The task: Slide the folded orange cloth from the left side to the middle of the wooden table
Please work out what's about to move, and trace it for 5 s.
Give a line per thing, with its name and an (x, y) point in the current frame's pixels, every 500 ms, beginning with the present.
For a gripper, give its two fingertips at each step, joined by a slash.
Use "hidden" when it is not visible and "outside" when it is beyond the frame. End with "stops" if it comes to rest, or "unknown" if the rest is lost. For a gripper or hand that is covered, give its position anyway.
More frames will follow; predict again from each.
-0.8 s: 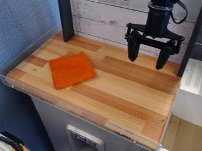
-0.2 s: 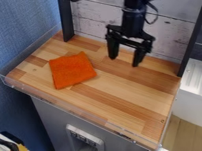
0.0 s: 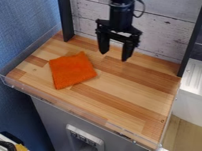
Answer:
folded orange cloth: (72, 70) (72, 70) (72, 70) (72, 70) (72, 70) (72, 70) (72, 70) (79, 71) (91, 74) (102, 77) (109, 79)
black robot gripper: (103, 54)/(124, 61) (82, 45)/(99, 52) (70, 38)/(82, 45) (66, 44)/(71, 46) (68, 52)/(71, 54) (72, 60)/(74, 62) (75, 68)/(77, 70) (83, 72)/(86, 74) (95, 75)/(98, 76) (107, 77)/(110, 78) (114, 78)/(117, 79)

